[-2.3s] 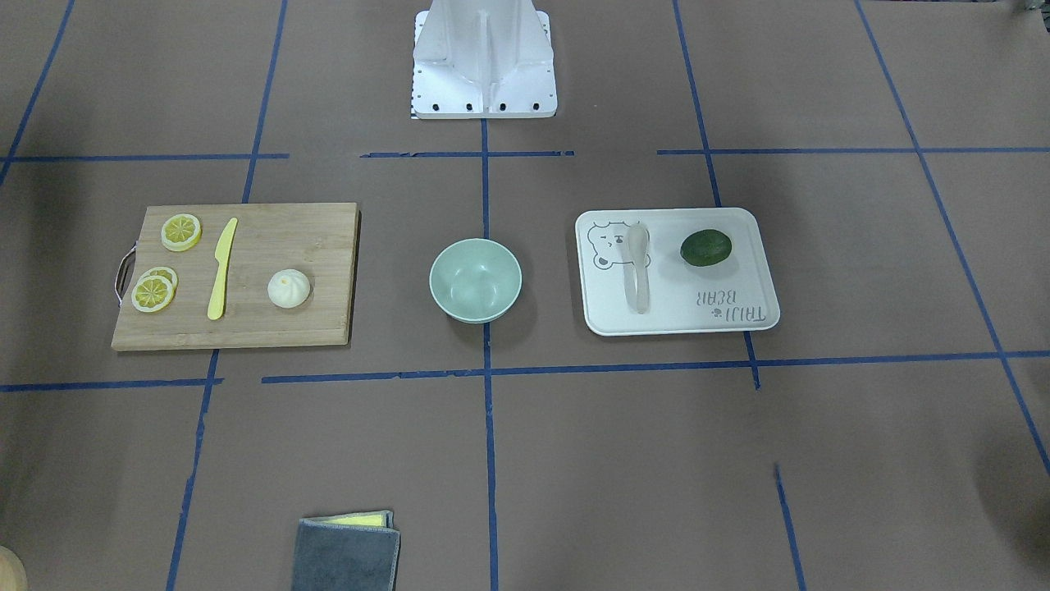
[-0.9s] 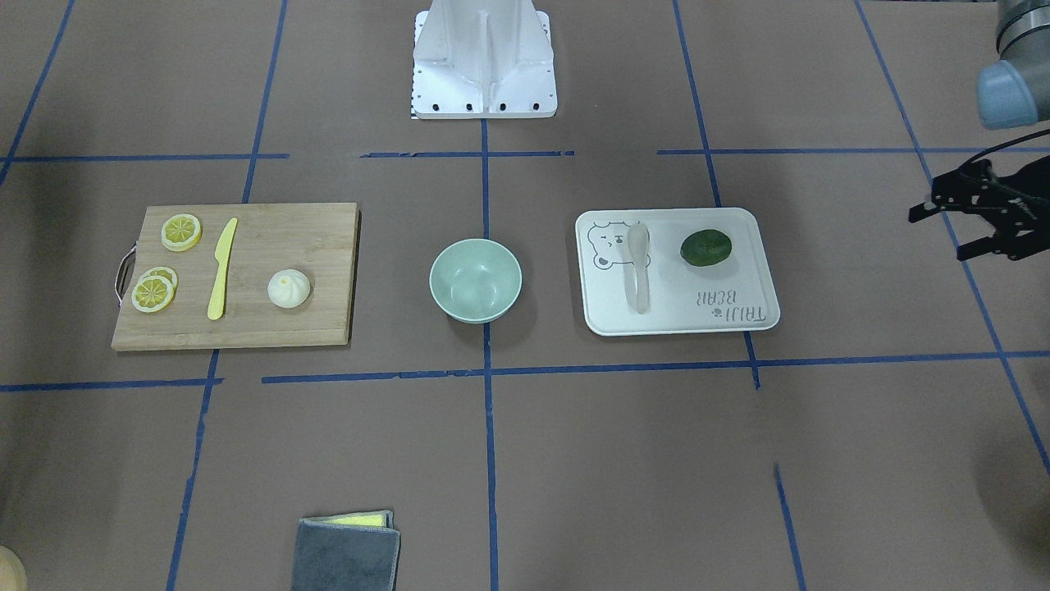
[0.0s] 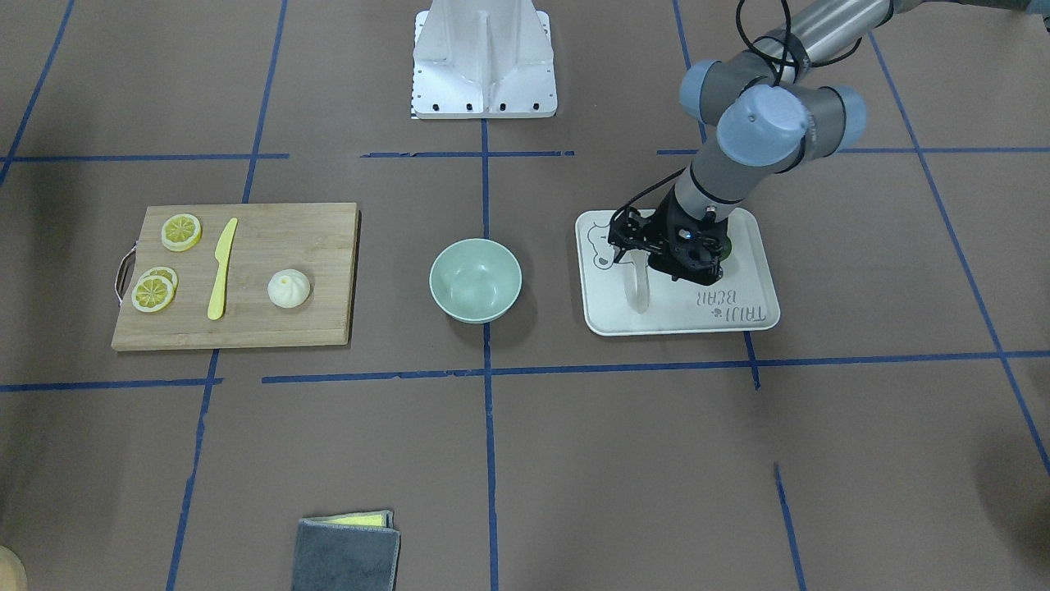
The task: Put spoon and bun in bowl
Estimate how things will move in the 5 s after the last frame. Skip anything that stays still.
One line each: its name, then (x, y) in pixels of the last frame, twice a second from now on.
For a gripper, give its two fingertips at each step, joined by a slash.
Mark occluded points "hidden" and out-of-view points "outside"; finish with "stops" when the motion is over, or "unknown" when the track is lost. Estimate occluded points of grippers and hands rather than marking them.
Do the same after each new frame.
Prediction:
white spoon: (640, 264) (640, 264) (640, 264) (640, 264) (640, 264) (578, 266) (520, 270) (502, 284) (484, 297) (471, 307) (471, 307)
robot's left gripper: (671, 278)/(618, 261) (659, 278)/(606, 265) (667, 288)/(615, 277) (663, 291)/(622, 282) (645, 288)/(636, 286) (613, 280)/(603, 277) (509, 283)/(498, 280) (474, 294)/(460, 289) (489, 296)/(443, 278) (576, 299)/(518, 276) (676, 299)/(614, 274)
robot's right gripper: outside outside outside outside outside outside outside outside outside (119, 261)/(60, 273) (277, 281)/(223, 283)

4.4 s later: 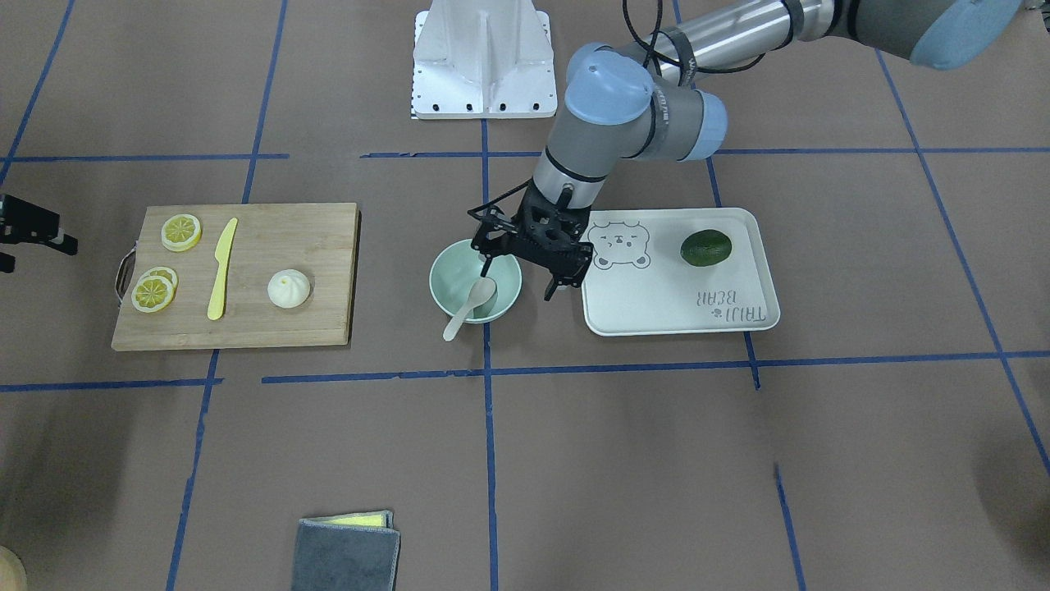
white bun: (289, 289) (289, 289) (289, 289) (289, 289) (296, 287) (308, 285) (412, 269) (447, 274) (468, 277) stops
robot's left gripper: (548, 298)/(490, 276) (657, 299)/(596, 275) (689, 297)/(627, 272) (690, 297)/(628, 273) (691, 298)/(628, 273) (691, 297)/(628, 273) (696, 291)/(633, 266) (710, 284)/(647, 260) (724, 283)/(661, 260) (790, 291)/(726, 265) (969, 288)/(900, 257)
robot's right gripper: (76, 250)/(17, 267) (246, 279)/(190, 284) (303, 280)/(250, 281) (308, 279)/(254, 280) (305, 280)/(267, 282) (309, 278)/(301, 278) (425, 255)/(419, 255) (466, 256)/(460, 256) (482, 258)/(442, 259) (436, 247)/(379, 249) (261, 258)/(200, 262)

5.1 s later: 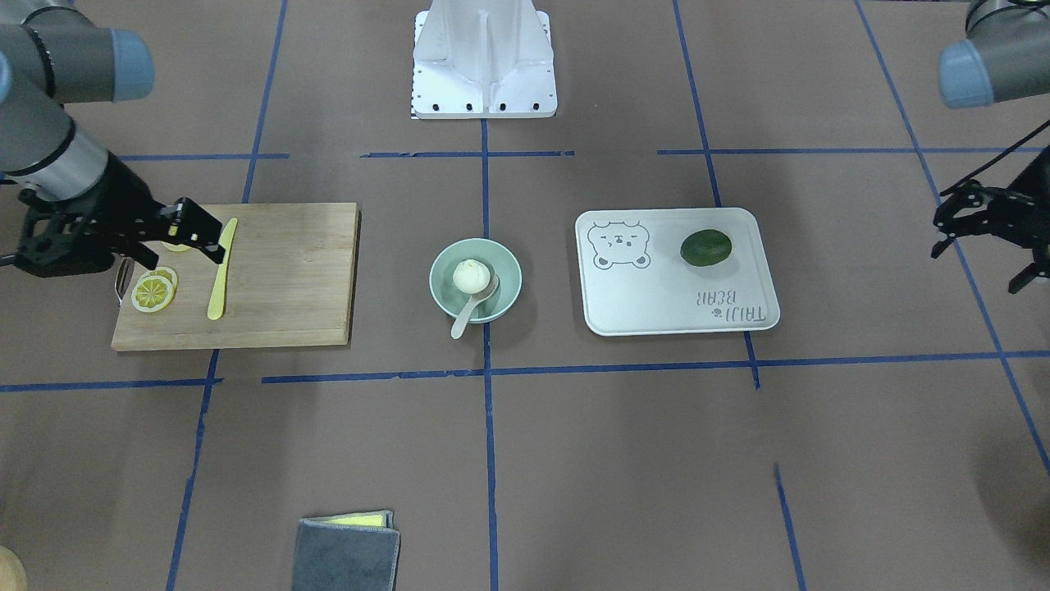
robot's left gripper: (1005, 287)/(934, 255) outside outside outside outside outside stops
robot's right gripper: (225, 259)/(164, 265) (44, 245)/outside outside outside outside outside outside stops

